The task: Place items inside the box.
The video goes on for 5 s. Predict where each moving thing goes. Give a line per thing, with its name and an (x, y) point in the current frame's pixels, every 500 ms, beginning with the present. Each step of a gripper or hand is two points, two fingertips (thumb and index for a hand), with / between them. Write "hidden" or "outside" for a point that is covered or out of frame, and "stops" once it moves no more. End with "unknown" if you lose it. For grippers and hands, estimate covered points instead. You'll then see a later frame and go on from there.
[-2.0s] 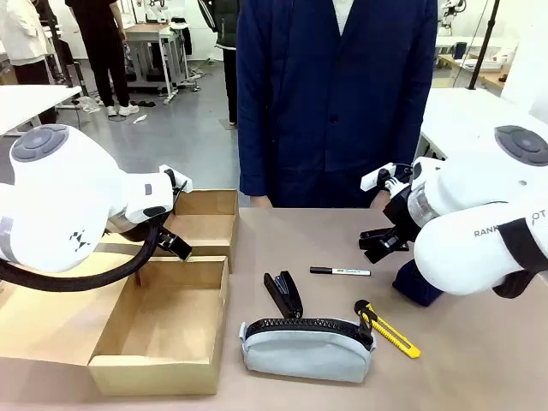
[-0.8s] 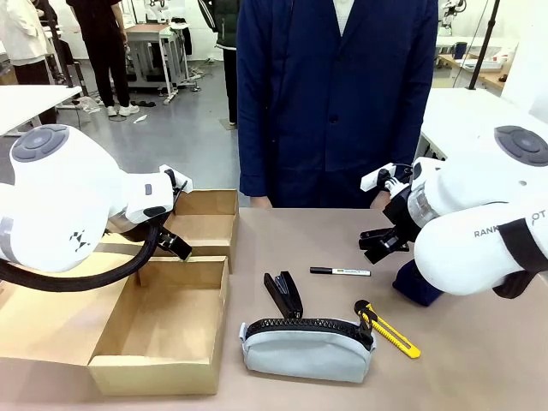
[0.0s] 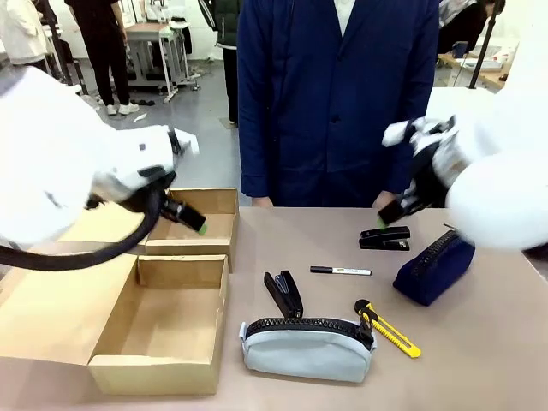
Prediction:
yellow utility knife: (388, 330) (388, 330) (388, 330) (388, 330) (388, 330) (388, 330) (386, 327) (320, 244) (223, 216) (187, 232) (188, 232)
hand on the left: (273, 216)/(267, 228) (272, 217)/(266, 229) (271, 218)/(265, 229) (271, 218)/(265, 229) (282, 204)/(275, 212) (341, 262)/(368, 271) (371, 308)/(407, 321) (325, 246)/(337, 261) (235, 209)/(228, 224) (254, 184)/(253, 192) (252, 207)/(247, 219)
hand on the right: (372, 212)/(377, 224) (371, 212)/(376, 224) (370, 212)/(375, 224) (370, 212)/(375, 224) (370, 212)/(375, 225) (374, 210)/(379, 223) (377, 208)/(382, 221) (376, 211)/(381, 224) (369, 214)/(374, 227) (357, 213)/(362, 226) (351, 210)/(357, 223)
robot's left gripper: (203, 235)/(171, 218) (120, 187)/(94, 189) outside outside outside stops
robot's right gripper: (412, 212)/(377, 227) (508, 183)/(471, 163) outside outside outside outside outside outside outside (498, 218)/(473, 213) (364, 283)/(339, 299)

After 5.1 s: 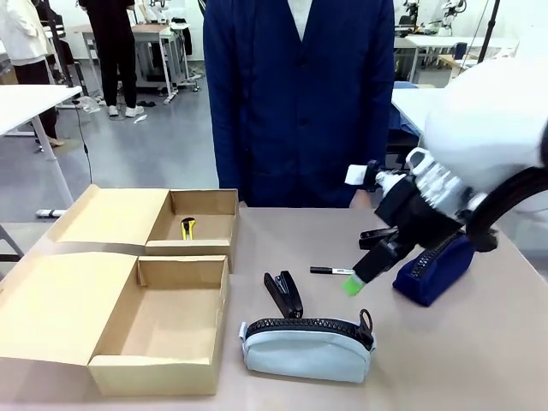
black stapler: (284, 296) (284, 296) (284, 296) (287, 283) (290, 269) (252, 253) (205, 237) (177, 228) stops
hand on the left: (247, 216)/(241, 229) outside (273, 199)/(269, 208) (286, 224)/(277, 245) (298, 250)/(284, 282) (263, 247)/(249, 273) (216, 237)/(203, 252) (203, 212)/(189, 219) (240, 192)/(225, 200) (259, 205)/(251, 214) outside
robot's right gripper: (370, 275)/(345, 289) (355, 287)/(337, 316) (336, 301)/(325, 337) (318, 316)/(308, 351) (324, 296)/(312, 329) (451, 198)/(435, 200) (451, 198)/(435, 200) (451, 198)/(435, 200) (514, 185)/(504, 176) (349, 310)/(328, 337) (329, 299)/(311, 325)

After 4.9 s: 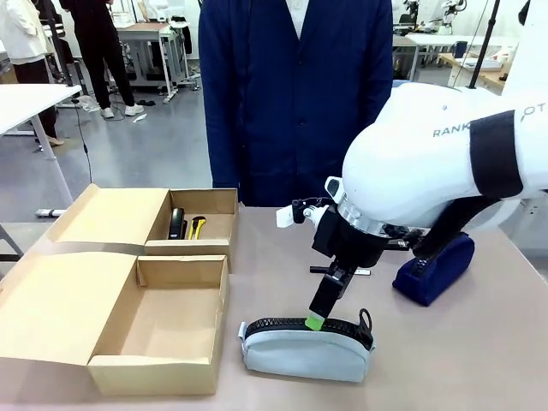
white marker with black cap: (340, 271) (340, 271) (340, 271) (340, 271) (340, 271) (340, 271) (340, 271) hidden hidden hidden (188, 235)
light blue pencil case: (307, 349) (307, 349) (307, 349) (305, 353) (305, 351) (271, 291) (254, 270) (195, 265) (173, 279) (170, 292) (173, 300)
hand on the left: outside outside outside outside (268, 215)/(261, 228) (277, 200)/(272, 211) (318, 245)/(336, 248) outside (242, 182)/(234, 189) (226, 198)/(218, 203) (199, 224)/(192, 227)
robot's right gripper: (328, 299)/(309, 324) (325, 313)/(312, 342) (309, 345)/(306, 358) (307, 350)/(306, 351) (306, 347)/(306, 350) (274, 288)/(271, 289) (247, 261)/(243, 261) (213, 261)/(209, 260) (170, 272)/(167, 270) (175, 283)/(171, 281) (174, 296)/(170, 294)

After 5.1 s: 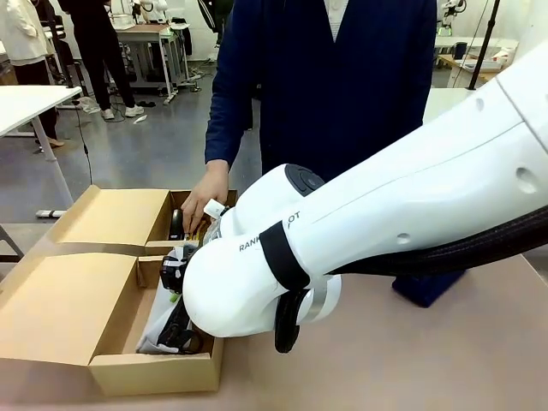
light blue pencil case: (174, 301) (166, 306) (163, 308) stops
navy blue pencil case: (435, 267) (435, 267) (435, 267) (435, 267) (435, 267) (435, 267) (435, 267) (435, 267) (435, 267) (436, 262) (380, 217)
hand on the left: (193, 229)/(187, 232) (257, 174)/(247, 184) outside outside outside outside outside (261, 217)/(254, 230) (263, 217)/(256, 230) (268, 209)/(261, 221) (297, 178)/(300, 183)
hand on the right: outside outside outside outside outside outside outside outside (420, 192)/(429, 204) (429, 220)/(442, 233) (383, 199)/(385, 211)
robot's right gripper: (176, 298)/(173, 296) (172, 303)/(169, 301) (179, 307)/(145, 296) (182, 311)/(138, 297) (175, 299)/(127, 281) (188, 279)/(132, 251) (302, 266)/(271, 214) (302, 266)/(271, 214) (302, 266)/(271, 214) (333, 272)/(310, 216) (417, 202)/(419, 123)

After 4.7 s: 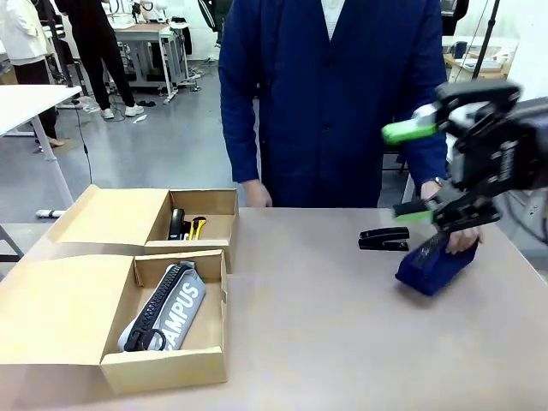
navy blue pencil case: (438, 258) (342, 189) (319, 178) (248, 201) (208, 218) (210, 223) stops
hand on the left: (271, 204)/(264, 214) (313, 160)/(325, 163) (307, 151)/(309, 170) (247, 182)/(236, 192) (212, 206)/(192, 208) (219, 216)/(196, 217) (237, 182)/(219, 189) (245, 201)/(233, 212) (248, 213)/(240, 226) (247, 213)/(241, 226) (261, 212)/(254, 226)
hand on the right: (435, 239)/(450, 252) (348, 173)/(341, 184) (303, 134)/(311, 148) (344, 180)/(351, 193) (369, 209)/(375, 221) (369, 210)/(375, 223) (364, 211)/(370, 223) (356, 210)/(363, 223) (353, 210)/(360, 223) (356, 211)/(362, 223) (358, 208)/(364, 221)
robot's right gripper: (376, 223)/(368, 152) (458, 206)/(464, 127) outside outside outside outside (498, 237)/(464, 220) (500, 238)/(466, 232) (442, 199)/(427, 218) (418, 212)/(412, 230) (399, 217)/(402, 238)

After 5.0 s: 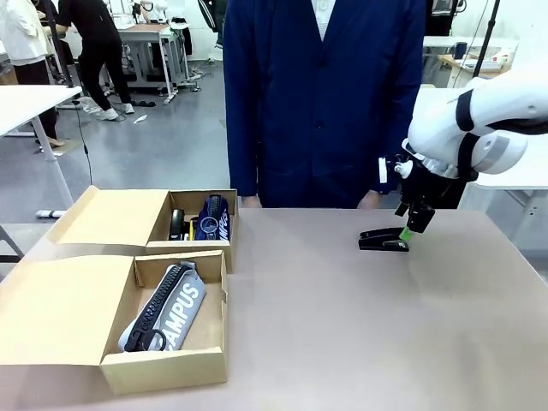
black stapler: (384, 240) (384, 240) (384, 240) (386, 237) (388, 233) (390, 229) (400, 235) (405, 240) (396, 243) (304, 255) (235, 263)
cardboard box with hinged lid: (151, 223) (151, 223) (151, 221) (160, 222) (177, 224) (193, 225) stops
hand on the left: (261, 212)/(254, 226) (239, 192)/(226, 201) (164, 170)/(157, 188) (157, 168)/(151, 184) (196, 178)/(187, 186) (235, 188)/(223, 188) (236, 188)/(226, 194) (239, 183)/(231, 193) (249, 194)/(243, 203) outside outside
hand on the right: (358, 208)/(364, 221) (259, 149)/(261, 163) (227, 203)/(223, 217) (217, 224)/(213, 238) (219, 224)/(222, 239) (222, 223)/(230, 240) (224, 229)/(233, 243) (232, 226)/(242, 240) (302, 198)/(309, 209) outside outside
robot's right gripper: (399, 217)/(402, 238) (390, 224)/(394, 245) (387, 231)/(391, 249) (389, 239)/(392, 248) (391, 245)/(391, 245) (392, 244)/(392, 244) (389, 237)/(389, 237) (408, 258)/(408, 258) (400, 260)/(400, 260) (336, 264)/(336, 264) (214, 299)/(214, 299)

